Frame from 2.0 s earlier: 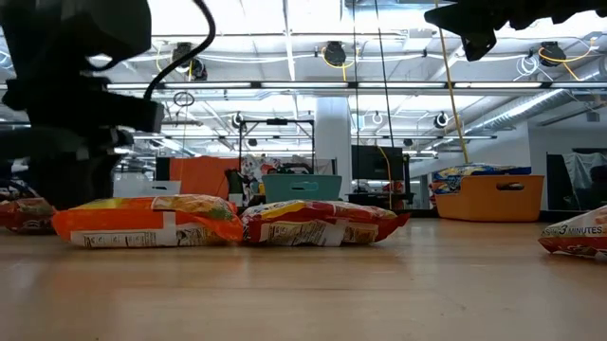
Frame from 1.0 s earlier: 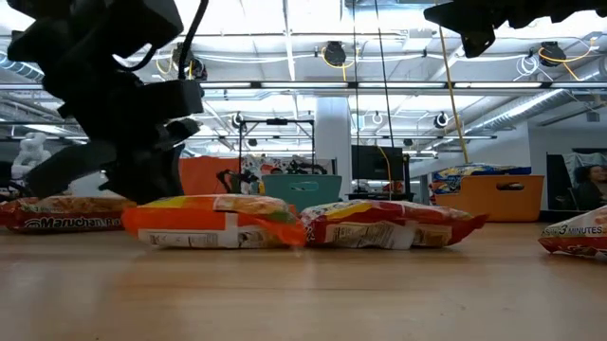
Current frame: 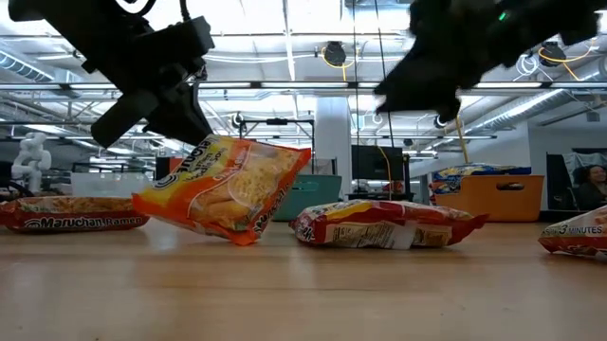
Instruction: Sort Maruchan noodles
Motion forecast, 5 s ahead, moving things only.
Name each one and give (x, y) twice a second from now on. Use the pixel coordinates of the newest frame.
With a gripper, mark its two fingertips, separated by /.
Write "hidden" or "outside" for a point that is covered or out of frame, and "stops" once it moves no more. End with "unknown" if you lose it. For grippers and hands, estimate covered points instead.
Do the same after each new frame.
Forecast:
orange chicken ramen packet: (223, 189) (215, 185) (206, 182) (206, 180) (211, 178) (216, 177) (218, 175) (218, 170) (220, 137) (250, 78) (289, 52)
robot's left gripper: (217, 148)/(217, 148) (216, 143)/(216, 143) (220, 132)/(220, 132) (223, 129)/(223, 129) (230, 123)/(230, 123) (240, 121)/(240, 121) (245, 118)/(245, 118) (245, 116)/(244, 117) (215, 71)/(215, 65) (192, 69)/(189, 56) (216, 22)/outside
robot's right gripper: (377, 86)/(380, 103) (326, 144)/(335, 161) (287, 141)/(295, 168) (259, 121)/(265, 157) (262, 144)/(272, 175) (261, 144)/(269, 169) (261, 148)/(267, 164) (262, 150)/(265, 160) (267, 128)/(269, 137) (289, 59)/(288, 69) (335, 30)/(334, 40)

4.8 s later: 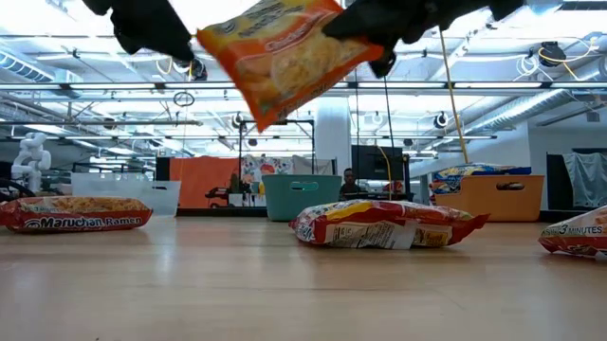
orange chicken ramen packet: (286, 53) (292, 50) (297, 47) (298, 48) (299, 51) (301, 59) (302, 79) (303, 94) (305, 78) (307, 57) (300, 67)
robot's left gripper: (194, 57)/(190, 38) (225, 23)/outside (259, 58)/(265, 28) (272, 70)/(275, 45) (273, 64)/(274, 53) (269, 69)/(269, 60) (269, 97)/(267, 93) (286, 105)/(290, 101) (290, 93)/(294, 89) (291, 68)/(295, 67) (279, 70)/(283, 71)
robot's right gripper: (327, 35)/(325, 45) (337, 33)/(336, 43) (337, 33)/(336, 43) (337, 33)/(336, 44) (337, 33)/(336, 44) (338, 26)/(336, 46) outside/(395, 30) outside/(425, 16) outside outside outside

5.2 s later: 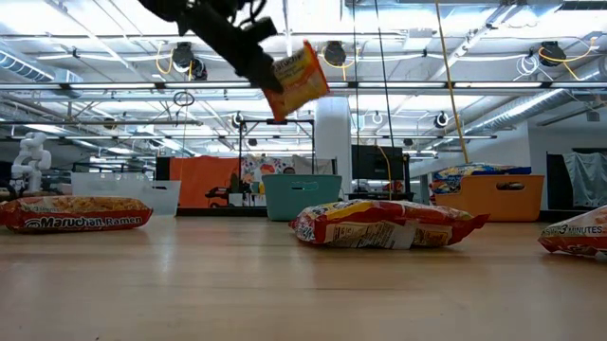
orange chicken ramen packet: (295, 81) (295, 118) (295, 154) (289, 167) (286, 173) (285, 174) (285, 174) (285, 174) (285, 174) (295, 180) (304, 190)
robot's left gripper: (279, 88)/(282, 91) (284, 144)/(286, 150) (281, 150)/(282, 160) (271, 158)/(271, 170) (259, 107)/(260, 113) (240, 139)/(244, 146) (245, 154)/(249, 160) (245, 155)/(248, 157) (250, 175)/(251, 177) (267, 175)/(268, 176) (276, 172)/(276, 174)

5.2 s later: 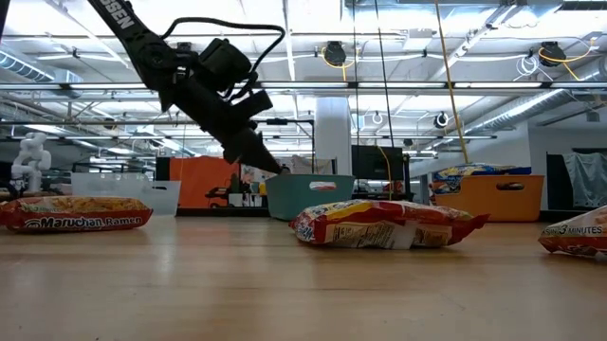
teal plastic basket: (309, 197) (309, 197) (304, 192) (300, 188) (293, 197) (293, 197) (293, 197) (296, 197) (308, 198) stops
robot's left gripper: (281, 170)/(281, 171) (314, 136)/(313, 136) (306, 193)/(306, 194) (271, 177)/(271, 177) (258, 159)/(258, 160) (233, 170)/(234, 170) (239, 191)/(240, 192) (259, 193)/(259, 193) (271, 190)/(272, 189) (268, 192)/(266, 192) (241, 189)/(237, 188)

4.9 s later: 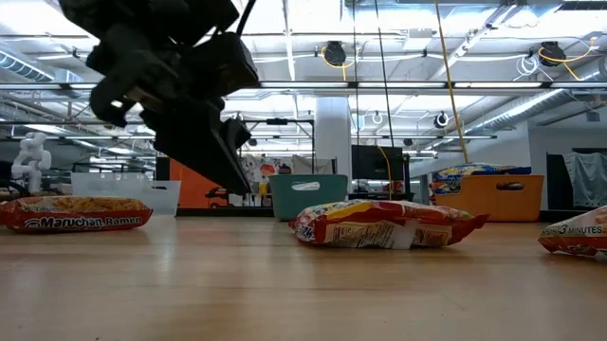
red and yellow roast beef ramen packet: (387, 224) (387, 224) (387, 224) (387, 224) (375, 224) (340, 207) (333, 149) (362, 87) (356, 64) (336, 45) (317, 34)
robot's left gripper: (245, 190)/(242, 189) (201, 175)/(194, 173) (176, 161)/(166, 157) (157, 156)/(145, 152) (201, 158)/(192, 156) (254, 159)/(249, 159) (286, 151)/(285, 151) (288, 89)/(288, 86) (287, 62)/(290, 44) (289, 36)/(277, 1) (282, 41)/(269, 6)
robot's right gripper: outside (422, 0)/(422, 60) (515, 161)/(499, 170) (487, 240)/(486, 238) (448, 247)/(447, 244) (398, 208)/(398, 208) (372, 104)/(372, 104) (372, 43)/(372, 43) (364, 6)/(364, 6) outside outside

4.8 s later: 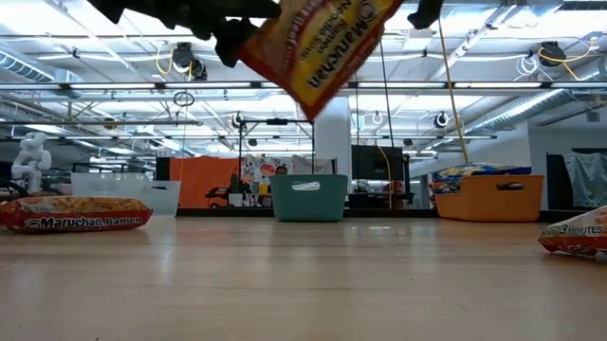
red and yellow roast beef ramen packet: (323, 37) (310, 32) (300, 29) (300, 40) (299, 53) (277, 96) (243, 128) (200, 144) (154, 143) (134, 144) (133, 148)
robot's left gripper: (286, 44)/(277, 11) (282, 42)/(270, 8) (283, 51)/(277, 26) (282, 54)/(281, 41) (279, 62)/(278, 53) (258, 102)/(260, 102) (230, 127)/(236, 133) (189, 141)/(196, 147) (143, 133)/(154, 140) (112, 138)/(123, 146) (113, 144)/(124, 153)
robot's right gripper: outside outside outside outside outside (326, 32)/(328, 22) (347, 34)/(350, 22) (364, 24)/(367, 11) stops

